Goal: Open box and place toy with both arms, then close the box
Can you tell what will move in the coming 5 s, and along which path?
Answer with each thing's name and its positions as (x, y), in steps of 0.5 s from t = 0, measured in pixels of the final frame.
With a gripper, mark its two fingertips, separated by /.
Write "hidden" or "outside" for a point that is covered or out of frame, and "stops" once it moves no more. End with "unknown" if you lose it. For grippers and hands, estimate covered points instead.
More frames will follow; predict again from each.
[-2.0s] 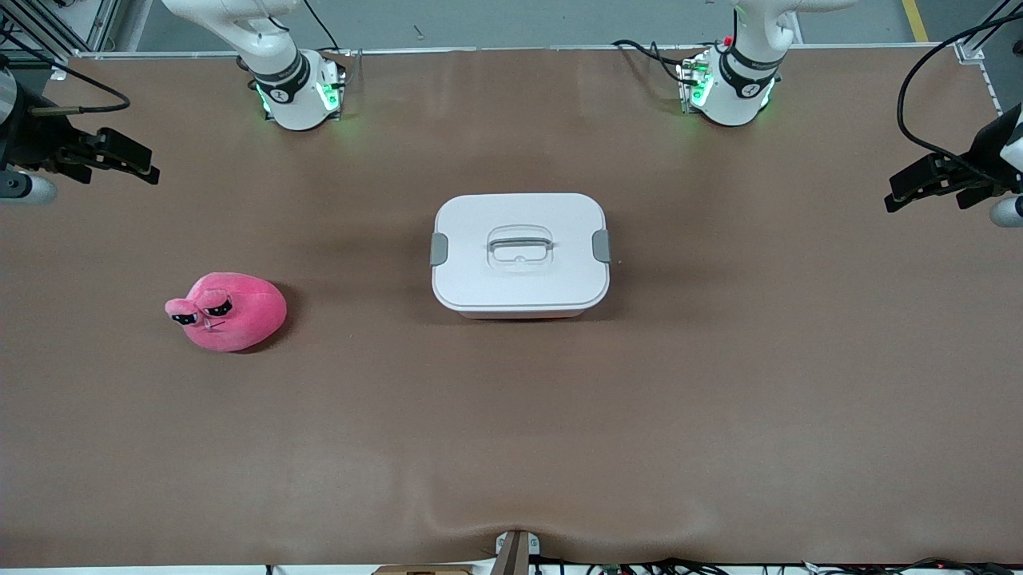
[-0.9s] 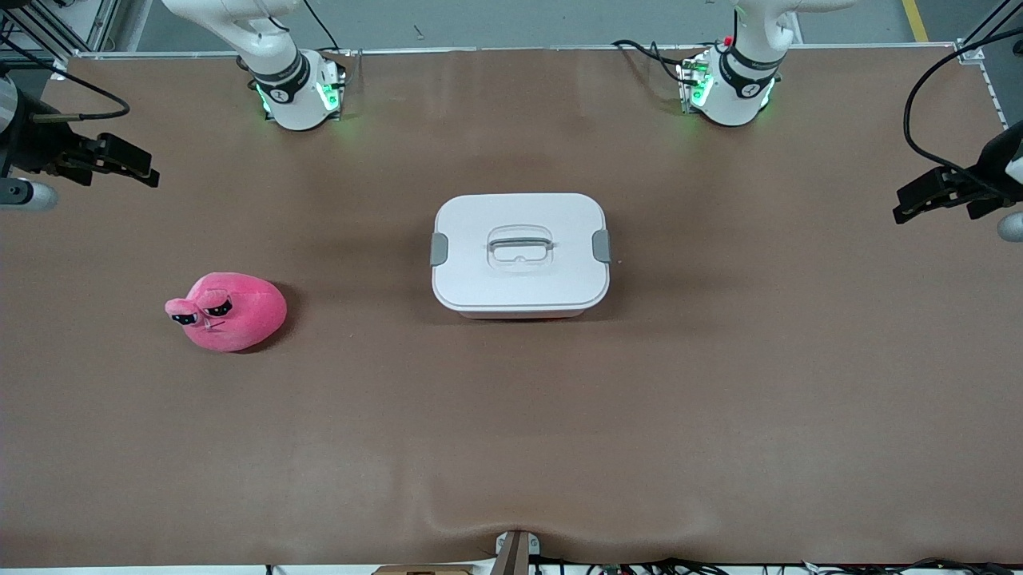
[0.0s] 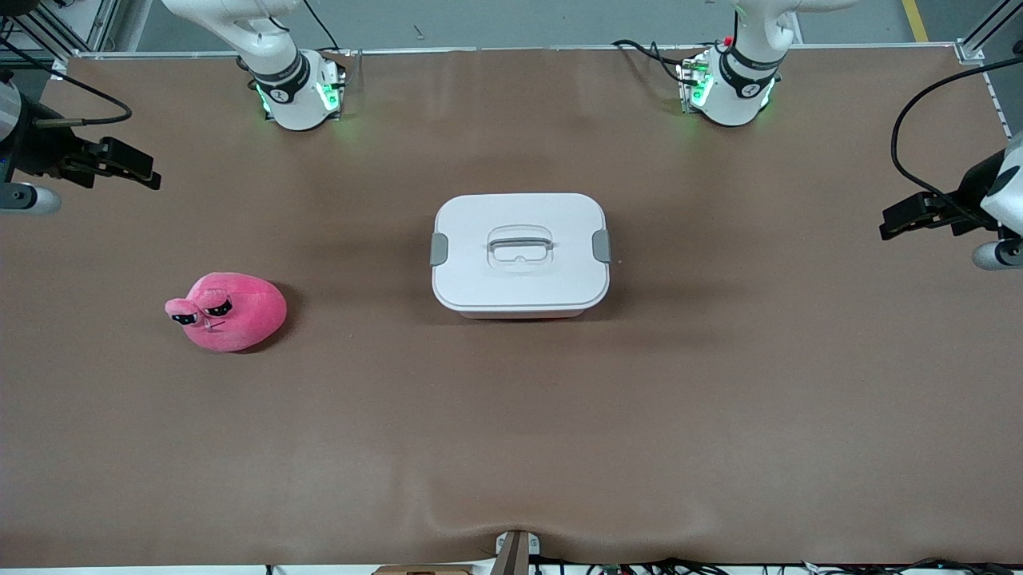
robot's left gripper: (885, 235)/(951, 230) (875, 247)/(939, 243) (856, 262)/(919, 254) (761, 283)/(814, 263) (683, 279)/(729, 249) (627, 285)/(663, 246) (595, 274)/(617, 228) (563, 270)/(573, 222) (530, 268)/(534, 223) (524, 266)/(525, 223) (518, 263)/(518, 229)
robot's right gripper: (97, 182)/(157, 183) (107, 195)/(166, 196) (112, 221)/(167, 216) (123, 247)/(175, 236) (140, 266)/(190, 249) (172, 292)/(220, 269) (186, 305)/(232, 279) (187, 309)/(232, 284) (195, 314)/(239, 288) (200, 319)/(234, 297) (212, 310)/(219, 306)

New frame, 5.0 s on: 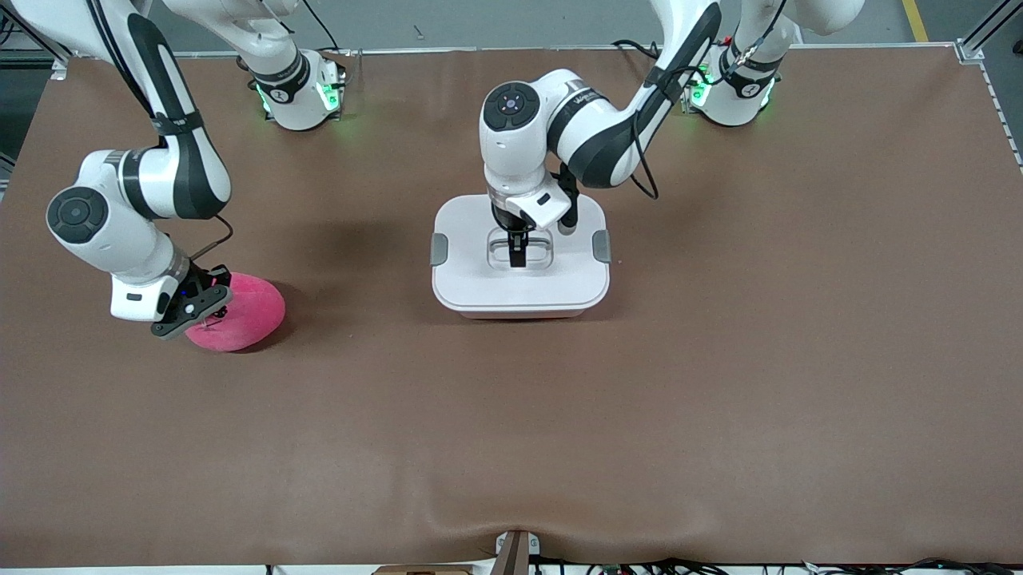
pink plush toy: (230, 311) (227, 317) (213, 334) (227, 334) (240, 327) (246, 324) (260, 319) (309, 292) (364, 261) (396, 251) (421, 244)
white box lid with handle: (519, 252) (519, 252) (519, 252) (519, 252) (547, 258) (585, 265) (626, 270) (677, 271) (720, 273) (742, 275) (763, 279)
robot's left gripper: (518, 264)/(518, 227) (520, 254)/(520, 239) (520, 246)/(520, 243) (520, 243)/(520, 240) (541, 243)/(540, 240) (589, 254)/(589, 251) (625, 256)/(625, 253) (680, 262)/(680, 259) (730, 265)/(730, 261) (757, 269)/(757, 265) (772, 272)/(772, 268)
robot's right gripper: (211, 311)/(219, 306) (203, 319)/(209, 314) (183, 327)/(189, 322) (206, 325)/(210, 318) (220, 312)/(224, 305) (226, 312)/(230, 304) (247, 309)/(250, 302) (306, 268)/(306, 260) (373, 229)/(371, 222) (413, 214)/(410, 207) (435, 217)/(432, 210)

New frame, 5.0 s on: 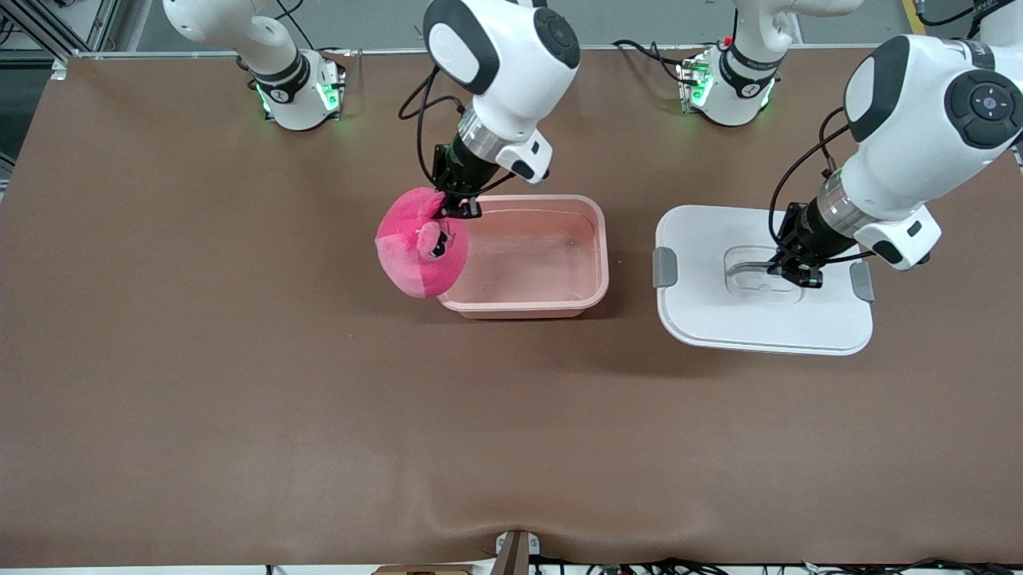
pink plush toy: (422, 243) (435, 236) (453, 239) (505, 257) (508, 259) (508, 259) (508, 259) (508, 259) hidden hidden hidden
white box lid with handle: (764, 280) (762, 280) (762, 280) (762, 280) (752, 276) (712, 269) (664, 264) (619, 257) (584, 253) (555, 251) (541, 252)
robot's left gripper: (772, 272)/(772, 268) (772, 272)/(771, 268) (772, 272)/(771, 268) (771, 272)/(771, 268) (763, 270)/(763, 266) (719, 262)/(719, 258) (670, 258)/(670, 255) (622, 249)/(621, 246) (581, 244)/(580, 240) (558, 246)/(558, 243) (539, 245)/(539, 242)
robot's right gripper: (436, 216)/(434, 209) (458, 210)/(455, 204) (478, 215)/(464, 180) (453, 187)/(440, 140) (281, 271)/(300, 215) (178, 291)/(213, 236) (81, 262)/(127, 213) (58, 239)/(113, 200) (54, 227)/(115, 202) (97, 220)/(159, 219) (55, 221)/(111, 225)

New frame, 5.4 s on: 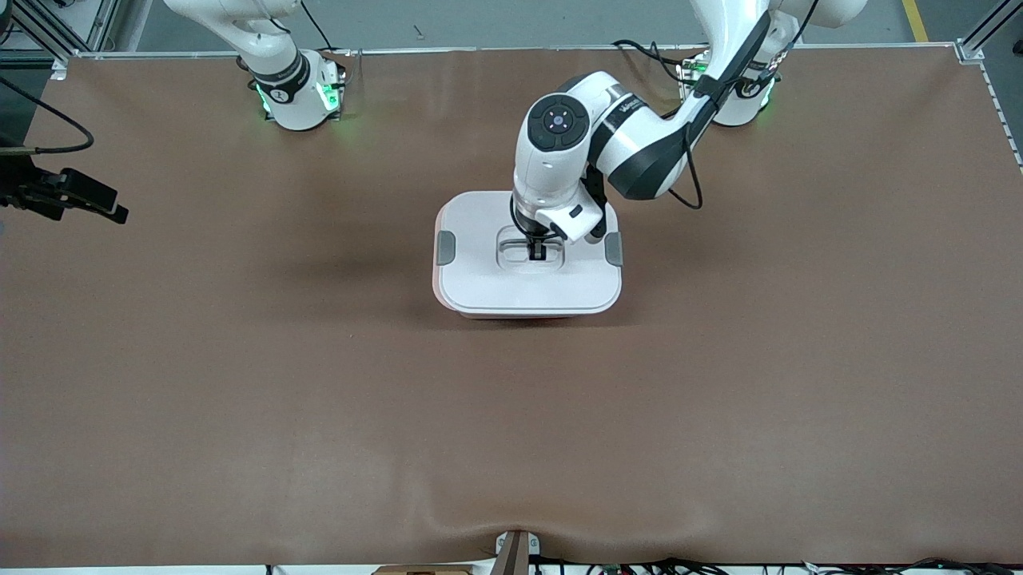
robot's left gripper: (531, 246)/(531, 243) (524, 245)/(524, 242) (524, 250)/(524, 246) (524, 251)/(524, 248) (519, 248)/(519, 245) (519, 249)/(519, 246) (519, 249)/(519, 244) (514, 264)/(515, 230) (542, 278)/(547, 233) (584, 288)/(598, 240) (621, 297)/(643, 250)
robot's right gripper: (64, 215)/(123, 218) (68, 209)/(128, 212) (88, 211)/(149, 211) (65, 213)/(129, 216) (51, 212)/(114, 217) (41, 211)/(105, 216) (40, 210)/(104, 216) (40, 210)/(104, 216) (40, 210)/(104, 216) (55, 213)/(115, 217) (48, 215)/(110, 220)

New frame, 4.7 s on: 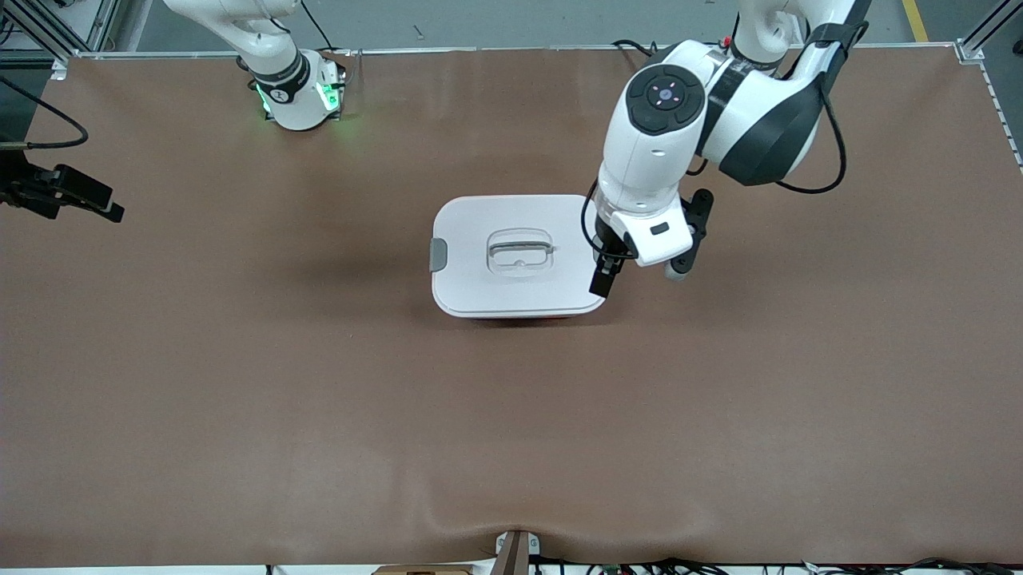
robot's left gripper: (601, 290)/(619, 243) (646, 304)/(670, 258) (679, 314)/(707, 269) (707, 319)/(740, 276) (768, 316)/(807, 277) (819, 269)/(874, 239) (897, 231)/(960, 216) (892, 196)/(958, 185) (910, 194)/(977, 188) (898, 194)/(966, 189) (893, 195)/(961, 191)

